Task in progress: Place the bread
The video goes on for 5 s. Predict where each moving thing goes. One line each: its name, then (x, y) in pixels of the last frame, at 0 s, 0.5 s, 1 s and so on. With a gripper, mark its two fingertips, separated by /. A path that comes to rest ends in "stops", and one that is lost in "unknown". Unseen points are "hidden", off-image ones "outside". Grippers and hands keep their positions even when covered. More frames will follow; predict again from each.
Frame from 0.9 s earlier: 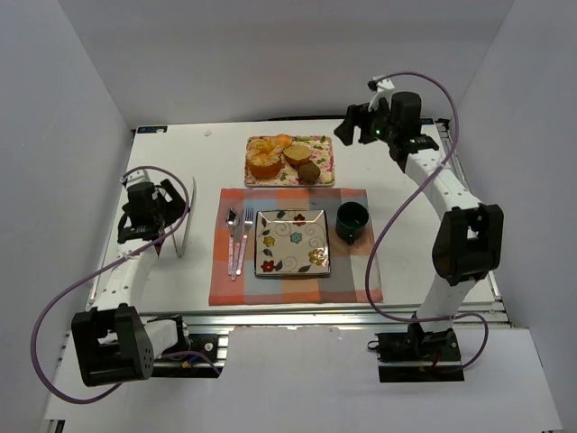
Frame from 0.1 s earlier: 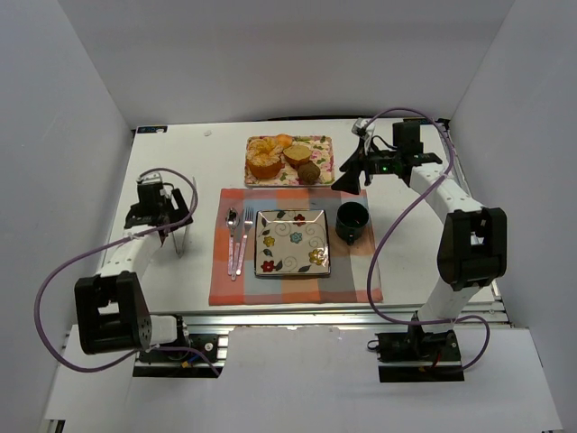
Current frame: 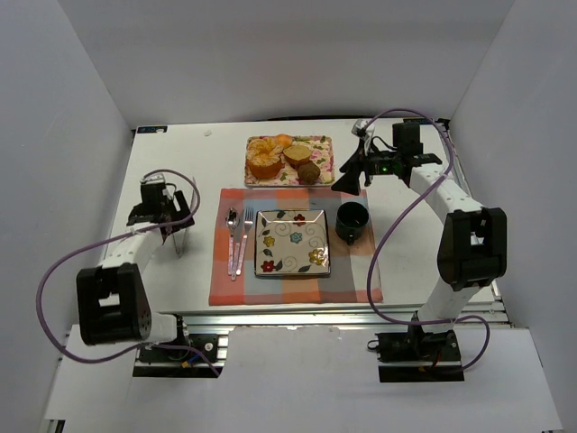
metal tongs: (181, 217) (181, 217) (183, 217) (202, 187) (249, 181) (285, 185) (288, 186) (289, 188) (289, 187) (289, 187) (286, 194)
robot's left gripper: (161, 230)/(186, 221) (172, 229)/(194, 224) (182, 224)/(188, 223) (192, 188)/(204, 185) (253, 183)/(263, 181) (282, 196)/(294, 198) (281, 191)/(294, 196) (279, 189)/(292, 195) (280, 192)/(293, 199) (282, 193)/(291, 197) (285, 192)/(293, 196)
robot's right gripper: (331, 187)/(339, 171) (331, 188)/(339, 172) (332, 188)/(340, 172) (334, 187)/(342, 172) (338, 184)/(347, 169) stops

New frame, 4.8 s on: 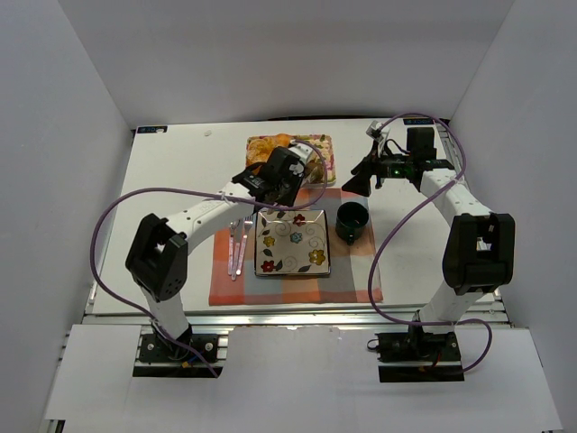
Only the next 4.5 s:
metal tongs: (288, 188) (281, 208) (273, 228) (268, 241) (265, 243) (247, 228) (208, 212) (179, 215) (180, 222) (180, 223)
dark brown bread piece: (313, 171) (311, 191) (309, 210) (307, 222) (306, 224) stops
robot's left gripper: (285, 193)/(293, 196) (277, 201)/(285, 205) (266, 235)/(273, 239) (260, 249)/(267, 253) (252, 248)/(266, 256) (247, 230)/(261, 237) (196, 210)/(203, 210) (172, 223)/(186, 221) (170, 235)/(191, 230) (157, 218)/(182, 208)

